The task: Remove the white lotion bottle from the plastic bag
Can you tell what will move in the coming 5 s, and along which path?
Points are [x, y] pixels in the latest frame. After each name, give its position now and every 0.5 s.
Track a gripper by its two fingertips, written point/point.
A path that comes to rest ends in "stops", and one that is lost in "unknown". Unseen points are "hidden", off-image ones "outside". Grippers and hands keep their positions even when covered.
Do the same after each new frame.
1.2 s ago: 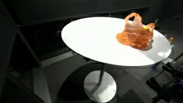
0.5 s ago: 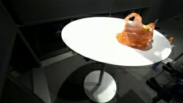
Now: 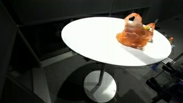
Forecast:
white lotion bottle: [133, 33] [133, 33] [133, 33] [133, 33] [133, 33] [133, 33] [133, 33] [133, 33] [133, 32] [134, 28] [141, 19]
gripper: outside outside [173, 2]/[177, 5] [168, 7]/[171, 10] [151, 16]/[155, 20] [141, 21]/[145, 25] [140, 22]/[143, 26] [138, 23]/[141, 28] [136, 25]/[139, 28] [137, 25]/[138, 27] [141, 14]/[143, 16]

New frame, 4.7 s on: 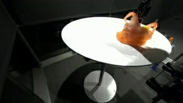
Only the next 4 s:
white lotion bottle: [136, 25] [145, 14] [155, 9] [159, 14] [156, 24] [155, 27] stops
gripper: [138, 22]/[139, 23] [147, 8]/[149, 9] [161, 2]/[161, 3] [164, 9]/[164, 9] [160, 18]/[160, 19] [158, 22]/[157, 23] [158, 20]/[157, 22] [163, 13]/[162, 13] [176, 4]/[171, 4]

